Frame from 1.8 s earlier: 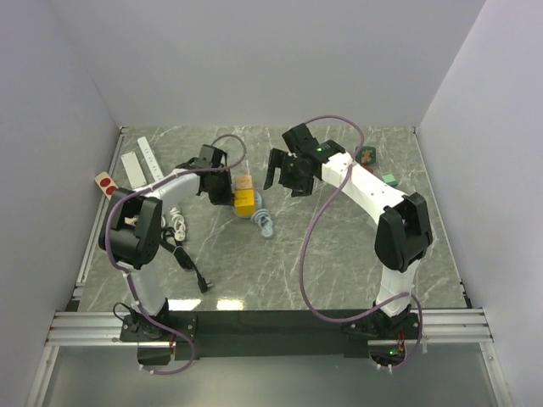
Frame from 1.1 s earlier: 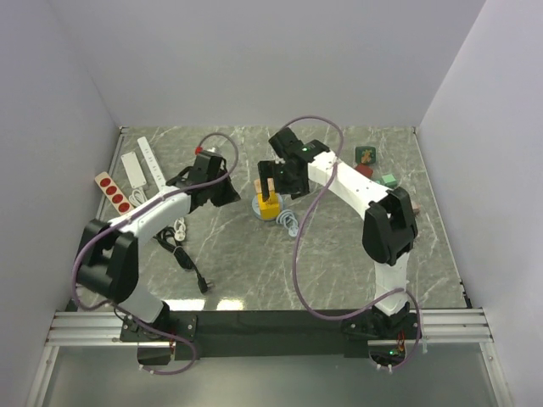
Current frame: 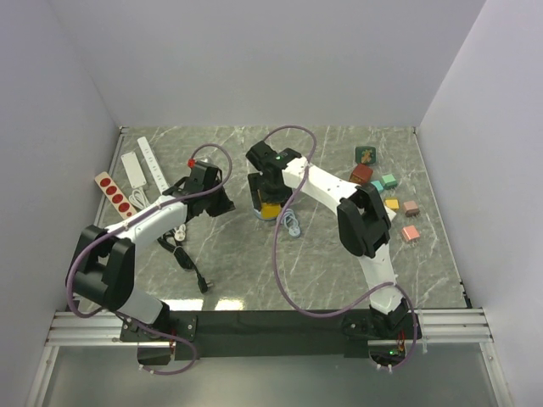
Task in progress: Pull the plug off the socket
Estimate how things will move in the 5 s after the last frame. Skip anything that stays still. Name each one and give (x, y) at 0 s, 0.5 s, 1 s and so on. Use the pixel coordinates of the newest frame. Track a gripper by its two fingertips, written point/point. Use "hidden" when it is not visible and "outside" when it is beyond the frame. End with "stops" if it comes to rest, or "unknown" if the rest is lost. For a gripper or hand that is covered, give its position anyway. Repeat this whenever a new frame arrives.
yellow cube plug: (270, 207) (271, 207) (275, 208) (275, 209) (276, 209) (293, 193) (329, 179) (389, 153) (389, 155) (387, 158) (388, 162)
round light blue socket: (268, 208) (268, 208) (266, 212) (264, 214) (265, 214) (264, 207) (256, 207) (256, 209) (257, 212) stops
robot's left gripper: (233, 207)/(234, 207) (233, 209)/(234, 209) (235, 215)/(246, 210) (248, 212)/(259, 203) (254, 208)/(260, 202) (244, 204)/(249, 199) (243, 202)/(249, 197) (244, 203)/(249, 199) (244, 205)/(250, 201) stops
robot's right gripper: (261, 209)/(282, 206) (262, 209)/(279, 206) (262, 210)/(279, 212) (262, 210)/(276, 214) (263, 208)/(277, 213) (287, 178)/(300, 185) (312, 172)/(327, 181) (398, 139)/(410, 154) (390, 152)/(399, 166) (385, 154)/(394, 167) (386, 148)/(399, 167)

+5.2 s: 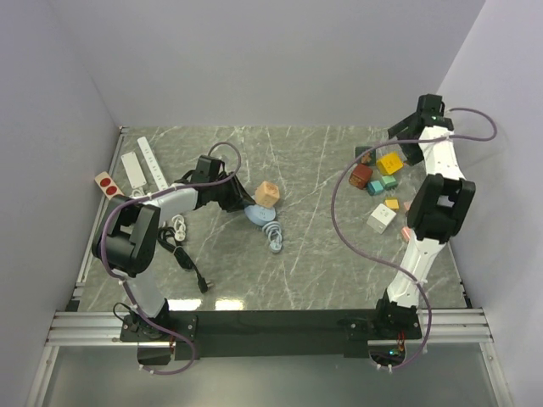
peach cube plug: (267, 194) (274, 195) (276, 197) (277, 199) (280, 194) (287, 186) (296, 178) (310, 199) (351, 198) (359, 200) (362, 202)
round light blue socket: (260, 215) (266, 215) (267, 216) (268, 217) (271, 212) (272, 208) (272, 208) (269, 211) (228, 193) (176, 167) (166, 166)
robot's left gripper: (248, 207)/(254, 203) (254, 206)/(261, 203) (256, 208)/(262, 204) (257, 208)/(263, 204) (259, 203)/(265, 200) (263, 211)/(269, 207) (261, 204)/(267, 201) (257, 208)/(264, 204) (216, 190)/(222, 186) (167, 161)/(174, 157) (152, 167)/(164, 159)
robot's right gripper: (392, 140)/(405, 160) (308, 147)/(328, 161) (270, 183)/(291, 193) (265, 200)/(279, 206) (268, 193)/(283, 199) (273, 204)/(287, 211) (284, 177)/(296, 185) (299, 196)/(313, 204) (345, 196)/(359, 205) (351, 197)/(365, 207) (357, 199)/(371, 209)

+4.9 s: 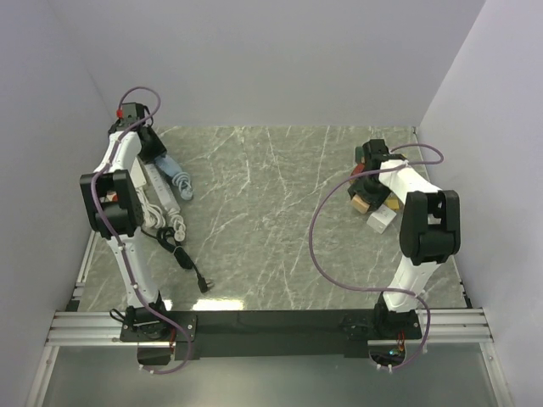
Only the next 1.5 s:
peach cube plug: (361, 203) (366, 197) stops
round light blue socket: (166, 165) (166, 171) (169, 175) (171, 185)
long white power strip: (158, 181) (151, 190) stops
robot's left gripper: (155, 162)/(164, 156) (150, 178)/(171, 164) (169, 168)/(191, 152) (186, 197)/(207, 184)
robot's right gripper: (355, 200)/(369, 210) (358, 189)/(377, 204) (360, 167)/(381, 185) (346, 200)/(370, 212)

